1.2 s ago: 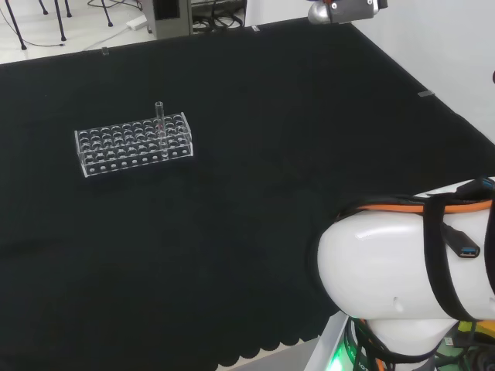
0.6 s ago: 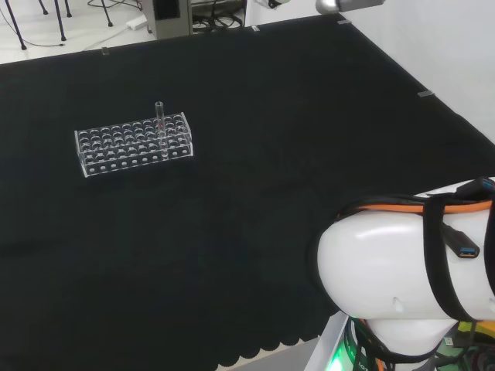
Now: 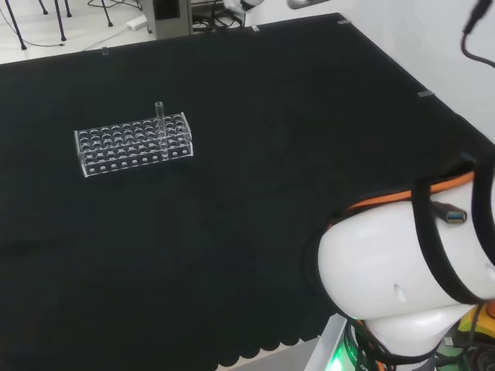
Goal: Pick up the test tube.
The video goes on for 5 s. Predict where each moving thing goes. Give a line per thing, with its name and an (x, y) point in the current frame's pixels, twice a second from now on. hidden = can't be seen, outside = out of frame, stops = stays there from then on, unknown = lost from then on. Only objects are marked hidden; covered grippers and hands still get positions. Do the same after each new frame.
robot's hand: outside outside (173, 25) (166, 64) (165, 88) (167, 99) (173, 109) (169, 107) (159, 113) (165, 118) (156, 109)

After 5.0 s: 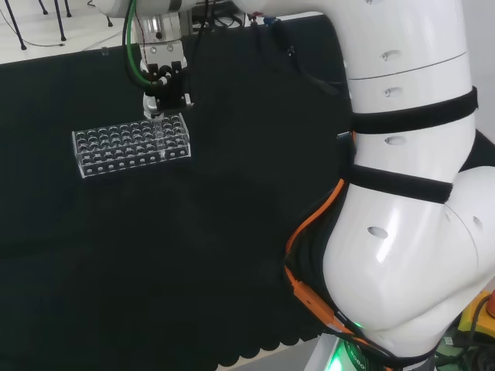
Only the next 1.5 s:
clear test tube: (159, 130) (157, 126) (156, 123) (155, 120)
robot's hand: (156, 109) (161, 104) (157, 100) (160, 93)

